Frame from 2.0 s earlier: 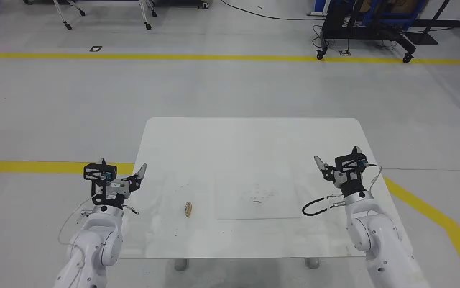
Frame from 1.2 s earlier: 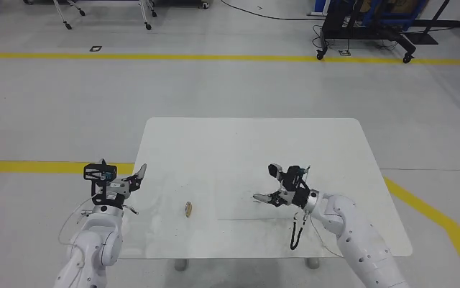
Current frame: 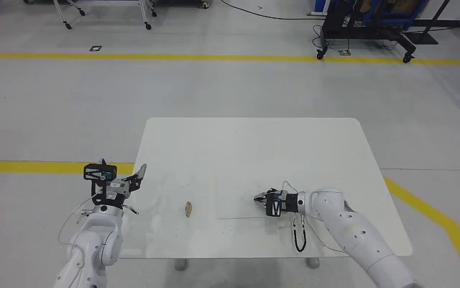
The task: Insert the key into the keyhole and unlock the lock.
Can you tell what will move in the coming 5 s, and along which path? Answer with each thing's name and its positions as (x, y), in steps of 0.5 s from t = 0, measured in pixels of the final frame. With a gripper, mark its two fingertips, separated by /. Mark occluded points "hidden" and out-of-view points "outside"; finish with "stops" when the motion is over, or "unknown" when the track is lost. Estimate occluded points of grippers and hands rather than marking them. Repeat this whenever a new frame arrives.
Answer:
small silver key: (258, 201) (263, 186) (263, 186) (263, 186) (263, 186) (263, 186) (263, 186) (264, 182) (268, 171) (269, 161) (260, 146)
white paper sheet: (257, 194) (262, 179) (262, 179) (262, 179) (262, 179) (260, 180) (257, 184) stops
robot's left gripper: (103, 161)/(149, 166) (103, 161)/(149, 166) (103, 161)/(149, 166) (171, 155)/(204, 177) (220, 152)/(246, 181) (233, 161)/(251, 195) (233, 165)/(250, 198) (229, 154)/(250, 186) (213, 139)/(244, 170) (200, 141)/(233, 165) (202, 146)/(208, 158)
robot's right gripper: (253, 200)/(254, 199) (258, 185)/(258, 185) (259, 185)/(259, 185) (259, 185)/(259, 185) (259, 185)/(259, 185) (259, 185)/(259, 185) (259, 185)/(259, 185) (259, 185)/(259, 185) (263, 168)/(263, 168) (265, 158)/(265, 158) (257, 135)/(258, 135)

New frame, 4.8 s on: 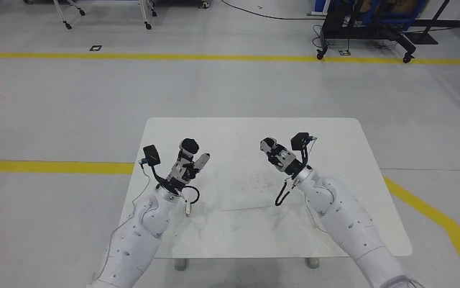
small silver key: (264, 148) (255, 145) (246, 147) (242, 150) stops
robot's left gripper: (193, 140)/(208, 157) (222, 152)/(225, 160) (230, 151)/(232, 155) (233, 150)/(235, 154) stops
robot's right gripper: (260, 141)/(261, 141) (253, 132)/(253, 132) (244, 138)/(244, 138) (239, 142)/(239, 142) (238, 142)/(239, 142) (239, 142)/(239, 142) (237, 144)/(237, 144) stops

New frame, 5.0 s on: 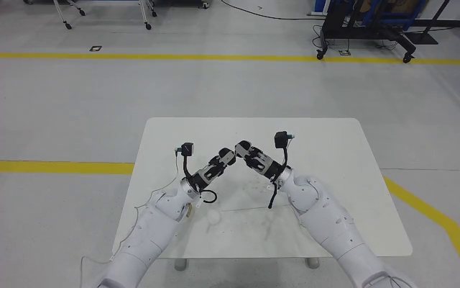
robot's left gripper: (233, 152)/(233, 152) (231, 151)/(231, 151) (231, 151)/(246, 169) (223, 147)/(247, 170) (228, 147)/(241, 159) (229, 148)/(239, 157) (226, 146)/(235, 154) (222, 145)/(232, 153) (206, 139)/(233, 159) (196, 134)/(198, 142) (220, 147)/(216, 145)

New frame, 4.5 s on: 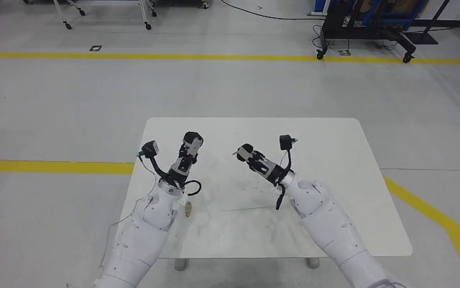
small silver key: (239, 151) (238, 153) (238, 154) (237, 155) (237, 155) (236, 154) (236, 156) (243, 171) stops
robot's left gripper: (196, 134)/(198, 142) (220, 147)/(216, 145) (230, 152)/(228, 151) (230, 152)/(229, 152) (233, 155)/(232, 155) (231, 153)/(231, 153) (232, 156)/(232, 156) (239, 169)/(239, 169) (241, 171)/(241, 171) (242, 172)/(242, 172) (239, 167)/(240, 167)
robot's right gripper: (238, 148)/(238, 148) (240, 145)/(240, 145) (237, 150)/(237, 150) (235, 153)/(235, 152) (236, 152)/(236, 152) (236, 152)/(236, 152) (246, 161)/(249, 153) (248, 171)/(248, 166) (246, 173)/(245, 171) stops

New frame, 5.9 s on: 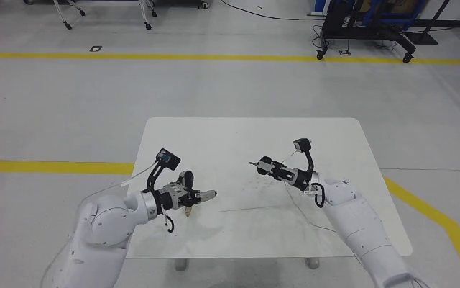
small silver key: (256, 164) (256, 164) (256, 164) (256, 164) (256, 164) (256, 164) (256, 164) (256, 164) (256, 164) (255, 162) (257, 148)
brass padlock: (188, 210) (188, 210) (188, 210) (188, 210) (188, 209) (190, 207) (198, 198) (209, 184) (212, 180) (213, 178) (218, 170)
robot's left gripper: (193, 177)/(217, 195) (171, 209)/(205, 225) (170, 209)/(200, 222) (179, 205)/(195, 212) (189, 205)/(189, 206) (192, 199)/(192, 199) (196, 193)/(196, 193) (215, 176)/(215, 176) (215, 172)/(215, 172) (215, 172)/(215, 172) (222, 163)/(221, 162)
robot's right gripper: (257, 163)/(257, 163) (257, 163)/(257, 163) (257, 163)/(257, 163) (257, 163)/(257, 163) (257, 163)/(257, 163) (257, 163)/(257, 163) (257, 163)/(257, 163) (257, 163)/(257, 163) (257, 163)/(257, 163) (257, 163)/(257, 163) (259, 144)/(259, 144)

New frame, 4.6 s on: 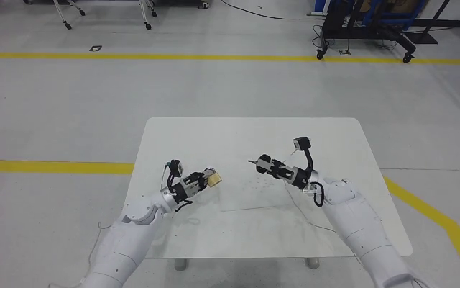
small silver key: (254, 162) (257, 145) (264, 150) (268, 154) (264, 157) (267, 157) (269, 156) (265, 159) (262, 159) (260, 158) (258, 156)
brass padlock: (213, 177) (219, 168) (232, 164) (242, 159) (242, 155) (247, 153) (252, 151) stops
robot's left gripper: (215, 170)/(215, 170) (221, 163)/(221, 163) (229, 160)/(229, 159) (246, 156)/(246, 156) (243, 147)/(243, 147) (247, 146)/(247, 145) (252, 147)/(252, 147) stops
robot's right gripper: (256, 161)/(256, 161) (259, 143)/(259, 144) (262, 151)/(262, 151) (269, 152)/(269, 152) (262, 159)/(263, 159) (268, 161)/(268, 161) (270, 155)/(270, 155) (266, 156)/(266, 157) (264, 157)/(264, 158) (261, 158)/(261, 158) (261, 149)/(263, 164)

